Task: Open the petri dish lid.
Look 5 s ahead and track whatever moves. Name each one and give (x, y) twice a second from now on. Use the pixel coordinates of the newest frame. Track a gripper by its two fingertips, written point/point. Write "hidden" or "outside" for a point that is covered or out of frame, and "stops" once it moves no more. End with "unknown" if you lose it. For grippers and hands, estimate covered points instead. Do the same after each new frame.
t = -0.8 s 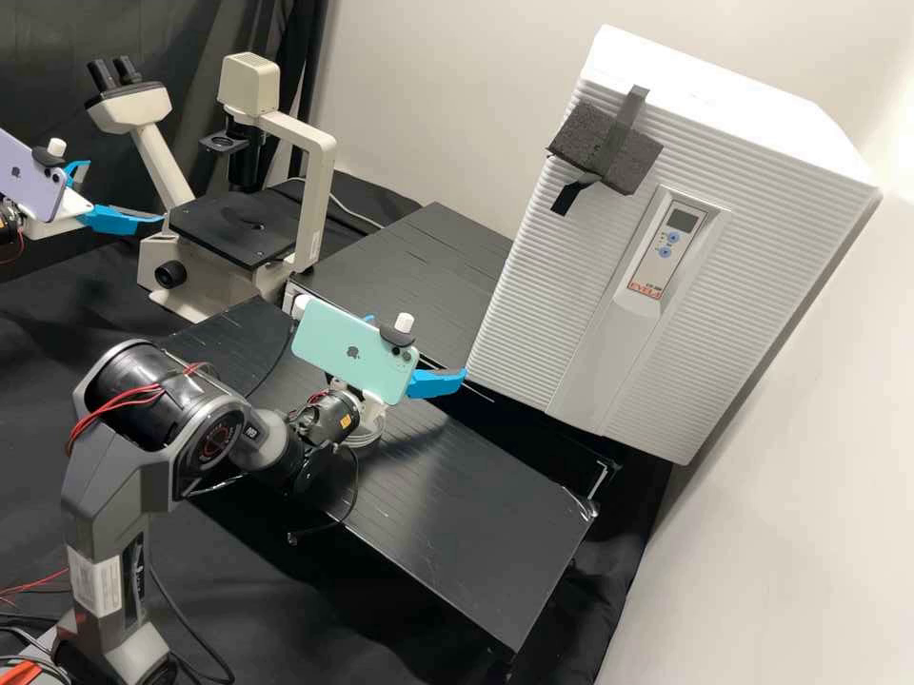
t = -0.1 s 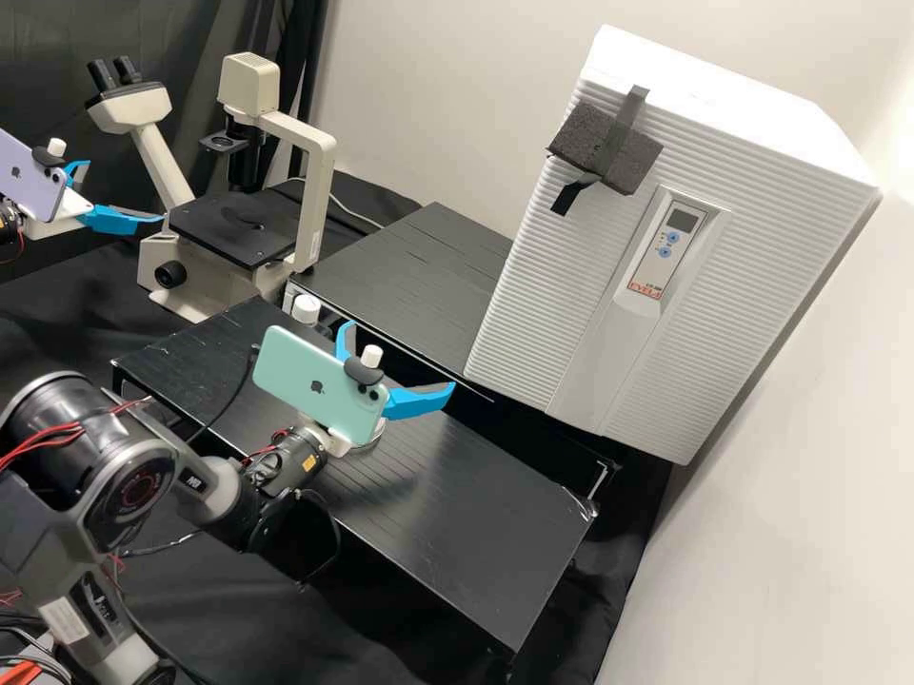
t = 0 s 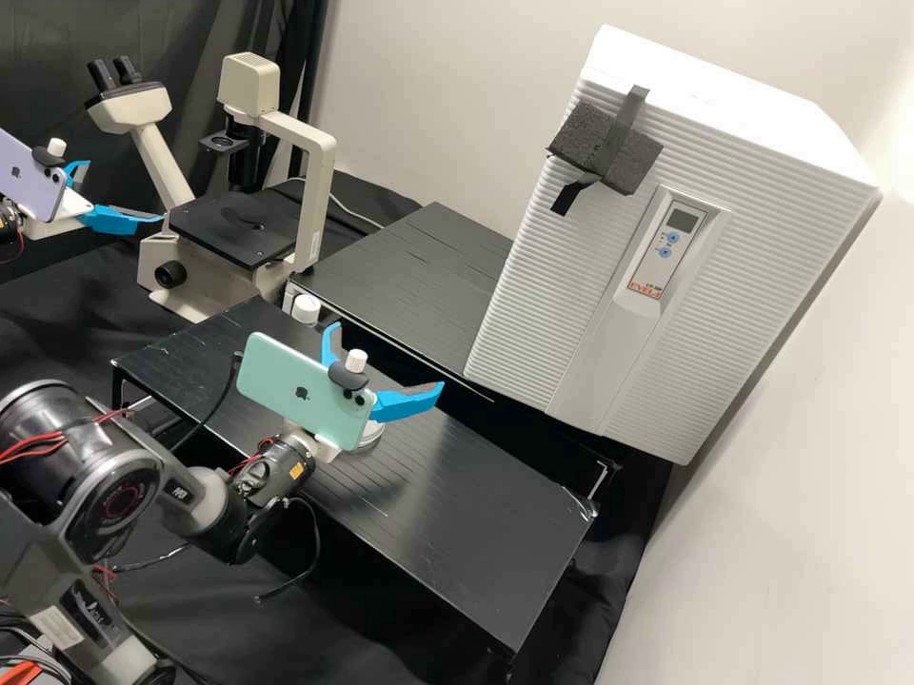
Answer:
clear petri dish lid: (353, 410) (353, 410) (353, 410) (353, 410) (353, 410) (353, 410) (353, 410) (353, 410) (353, 410) (357, 411) (374, 417)
robot's right gripper: (432, 392)/(333, 333) (404, 422)/(302, 365) (390, 420)/(288, 369) (395, 429)/(295, 378) (401, 425)/(300, 373) (405, 438)/(307, 384) (409, 438)/(311, 382) (407, 436)/(308, 381) (402, 430)/(319, 383) stops

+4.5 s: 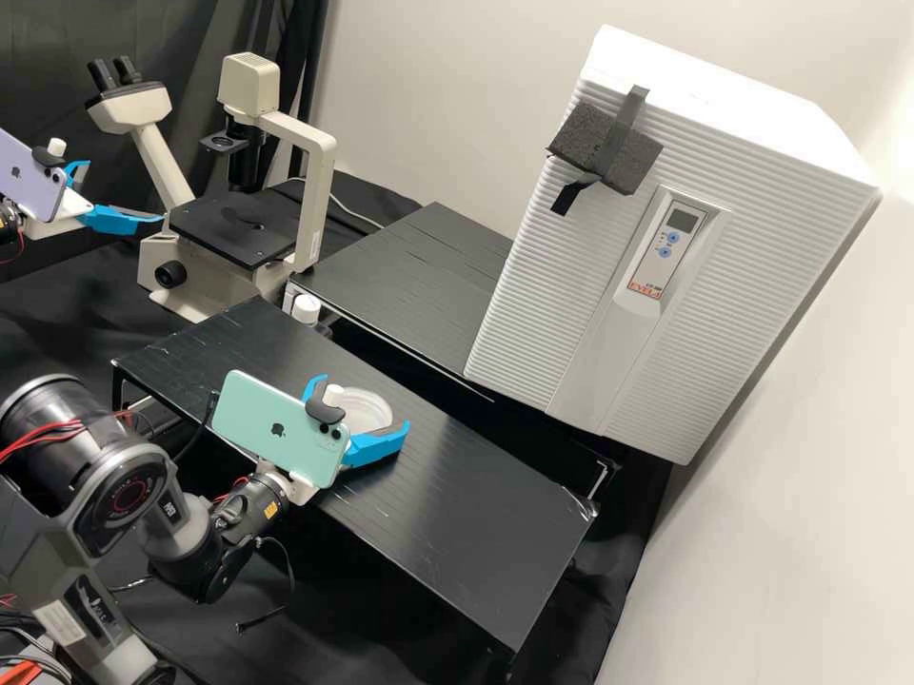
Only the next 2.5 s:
clear petri dish lid: (357, 411) (374, 417) (391, 423) (408, 430) (452, 467) (452, 476)
robot's right gripper: (402, 432)/(319, 385) (403, 431)/(321, 384) (409, 432)/(327, 378) (446, 462)/(372, 391) (489, 513)/(428, 429) (486, 518)/(412, 426)

